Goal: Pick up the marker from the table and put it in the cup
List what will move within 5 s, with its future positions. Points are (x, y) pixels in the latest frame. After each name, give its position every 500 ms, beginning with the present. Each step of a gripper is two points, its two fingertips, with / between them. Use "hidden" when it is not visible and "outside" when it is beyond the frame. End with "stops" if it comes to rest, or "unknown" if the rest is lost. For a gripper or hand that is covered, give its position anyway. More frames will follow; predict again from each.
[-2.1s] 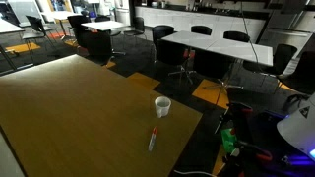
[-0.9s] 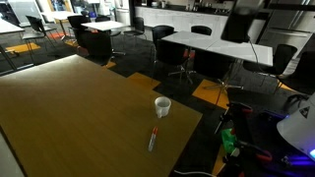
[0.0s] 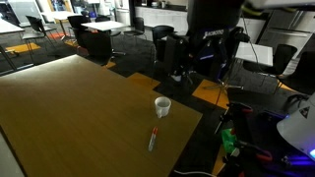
gripper: (210, 78)/(179, 88) (198, 88)/(169, 94) (198, 88)/(169, 92) (195, 86)/(167, 87) (190, 94)/(166, 91) (185, 105)/(163, 101) (180, 116)/(160, 112) (176, 125)/(157, 121) (173, 129)/(155, 125) (172, 134)/(154, 130) (166, 141)/(148, 137)

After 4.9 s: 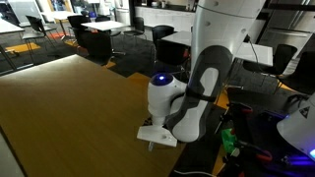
marker with orange cap: (153, 139) (153, 139) (152, 139) (152, 137) (154, 130) (152, 124) hidden hidden hidden hidden hidden
gripper: (167, 140)/(150, 136) (162, 141)/(145, 138) (157, 143)/(146, 141) (150, 142)/(147, 141) (155, 137)/(152, 136) (155, 129)/(151, 129) (150, 123)/(146, 122) (149, 113)/(146, 112) (154, 102)/(151, 101) (160, 94)/(157, 93) (163, 95)/(160, 94)

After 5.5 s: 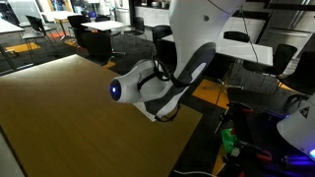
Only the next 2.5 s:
gripper: (171, 93)/(168, 92) (172, 95)/(169, 93) (168, 99)/(166, 97) (164, 99)/(161, 98) (165, 101)/(156, 96) (163, 95)/(151, 88)

